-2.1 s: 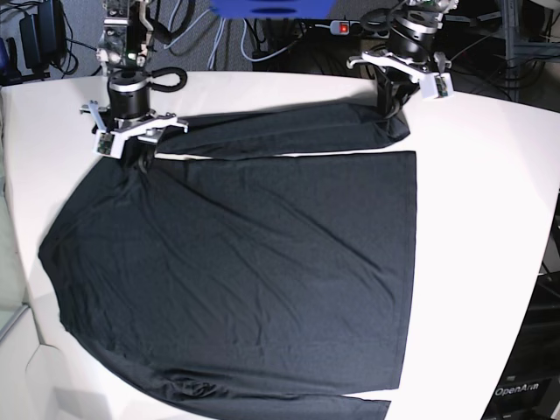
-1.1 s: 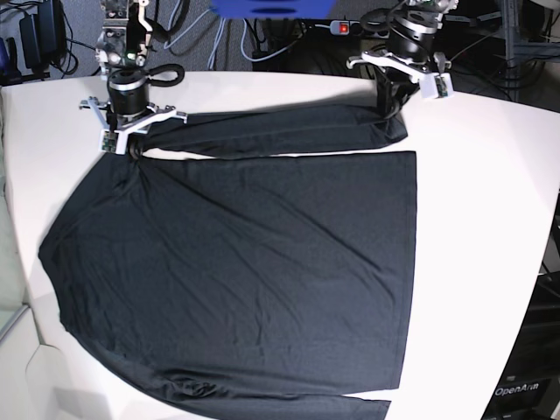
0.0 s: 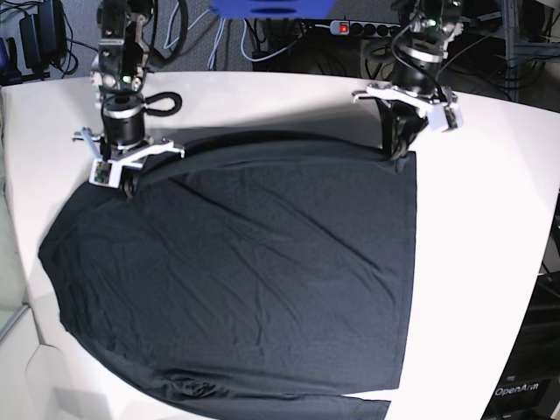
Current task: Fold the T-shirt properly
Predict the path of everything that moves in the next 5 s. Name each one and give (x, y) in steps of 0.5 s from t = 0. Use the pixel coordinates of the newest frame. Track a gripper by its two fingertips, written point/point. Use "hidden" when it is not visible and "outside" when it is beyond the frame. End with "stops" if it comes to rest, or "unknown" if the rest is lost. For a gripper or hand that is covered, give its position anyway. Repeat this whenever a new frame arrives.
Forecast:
robot's left gripper: (388, 153)/(387, 153) (391, 176)/(389, 176) (413, 186)/(411, 187) (411, 185)/(409, 185) (412, 192)/(410, 193) (430, 195)/(415, 199) (433, 180)/(409, 187) (418, 174)/(393, 180) (417, 165)/(393, 171) (416, 160)/(393, 166) (418, 159)/(394, 165)
robot's right gripper: (138, 192)/(135, 191) (139, 219)/(137, 218) (139, 238)/(137, 238) (141, 239)/(139, 239) (145, 232)/(144, 232) (144, 221)/(142, 221) (137, 214)/(135, 213) (136, 214)/(135, 214) (141, 214)/(129, 213) (141, 214)/(129, 213) (132, 206)/(121, 205)

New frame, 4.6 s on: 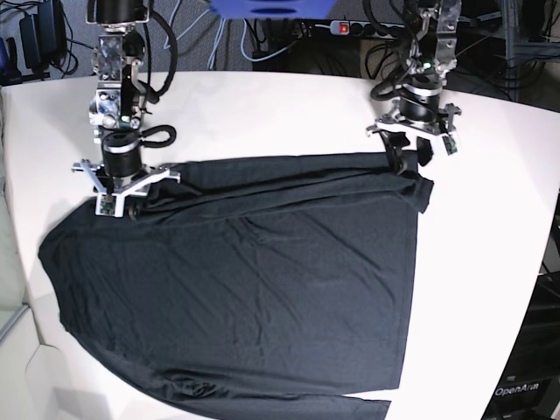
robot's left gripper: (416, 160)/(393, 166) (418, 159)/(394, 165) (418, 156)/(395, 162) (413, 158)/(390, 165) (412, 161)/(389, 167) (396, 164)/(393, 165) (395, 164)/(394, 164) (396, 164)/(394, 164) (401, 170)/(390, 173) (393, 167)/(383, 171) (402, 164)/(375, 176)
robot's right gripper: (141, 214)/(129, 213) (123, 205)/(111, 203) (112, 196)/(100, 194) (112, 196)/(100, 194) (112, 196)/(100, 193) (113, 184)/(102, 181) (113, 185)/(101, 182) (113, 185)/(101, 182) (112, 184)/(101, 182) (106, 186)/(95, 184) (106, 186)/(95, 183)

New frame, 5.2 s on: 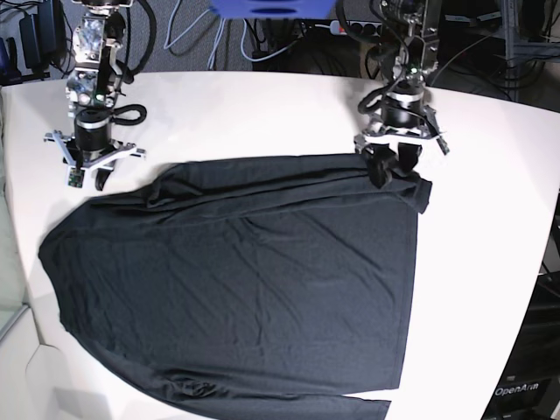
robot's left gripper: (403, 165)/(378, 179) (403, 171)/(379, 185) (403, 171)/(389, 179) (396, 172)/(393, 174) (396, 172)/(393, 173) (400, 168)/(397, 169) stops
robot's right gripper: (106, 186)/(95, 183) (106, 186)/(95, 183) (106, 186)/(95, 183) (103, 188)/(92, 186) (109, 203)/(84, 198) (76, 235)/(59, 219) (84, 214)/(71, 197) (93, 214)/(80, 197) (106, 231)/(92, 215) (96, 227)/(83, 211) (96, 220)/(85, 203)

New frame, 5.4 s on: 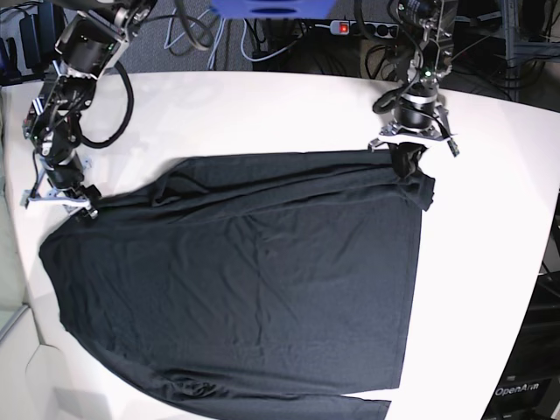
dark long-sleeved T-shirt: (243, 274) (244, 273) (245, 272) (245, 272) (245, 272) (245, 272) (245, 272) (245, 272) (245, 269) (243, 256) (239, 240)
robot's left gripper: (403, 168)/(401, 169) (403, 169)/(400, 170) (410, 172)/(408, 174) (410, 172)/(407, 174) (410, 172)/(407, 174) (410, 172)/(407, 174) (409, 172)/(407, 174) (409, 171)/(406, 173) (409, 165)/(406, 166) (412, 148)/(409, 149) (415, 136)/(412, 137)
robot's right gripper: (95, 220)/(87, 208) (94, 212)/(93, 209) (85, 198)/(83, 196) (88, 202)/(84, 197) (101, 215)/(91, 203) (102, 214)/(93, 200) (103, 220)/(95, 207) (99, 211)/(98, 209) (94, 198)/(93, 197) (81, 184)/(80, 183) (73, 163)/(72, 162)

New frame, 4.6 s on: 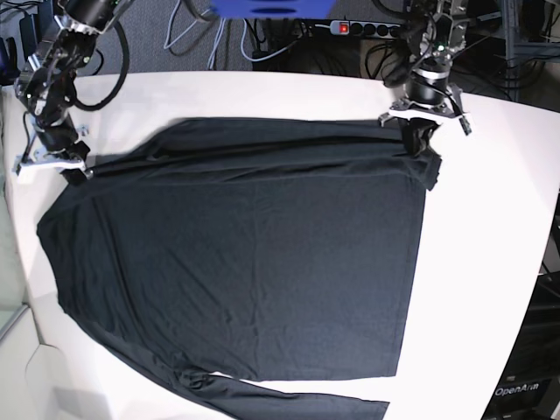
dark long-sleeved T-shirt: (242, 253) (238, 236) (237, 234) (235, 243) (233, 254) (233, 264) (233, 272) (232, 283) (232, 284) (232, 288) (232, 290)
robot's left gripper: (413, 148)/(410, 149) (415, 132)/(411, 133) (414, 130)/(411, 131) (417, 152)/(414, 153) (420, 162)/(417, 163) (411, 197)/(408, 198) (409, 209)/(406, 210) (411, 235)/(408, 237) (412, 240)/(409, 241) (412, 250)/(409, 251) (414, 265)/(411, 267)
robot's right gripper: (81, 181)/(80, 180) (68, 158)/(67, 157) (68, 161)/(67, 160) (65, 177)/(64, 176) (68, 189)/(67, 188) (70, 213)/(69, 212) (76, 226)/(75, 225) (82, 249)/(81, 248) (88, 246)/(87, 245) (85, 257)/(83, 256) (91, 266)/(90, 266)

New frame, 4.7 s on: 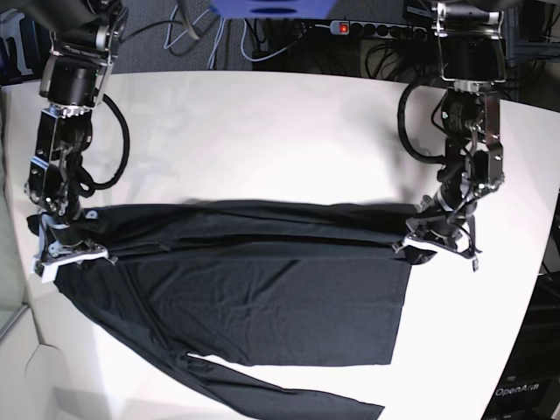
robot's left gripper: (413, 256)/(410, 257) (414, 271)/(412, 272) (415, 263)/(412, 264) (415, 261)/(412, 263) (415, 263)/(412, 264) (419, 252)/(407, 259) (426, 239)/(389, 258) (424, 232)/(388, 252) (418, 233)/(392, 249) (409, 236)/(400, 241) (412, 233)/(396, 243)
robot's right gripper: (92, 266)/(91, 265) (89, 267)/(88, 266) (91, 261)/(89, 260) (92, 256)/(91, 255) (92, 256)/(91, 256) (99, 260)/(84, 250) (98, 258)/(83, 248) (99, 255)/(84, 245) (96, 241)/(81, 231) (86, 247)/(70, 238) (63, 232)/(44, 216)

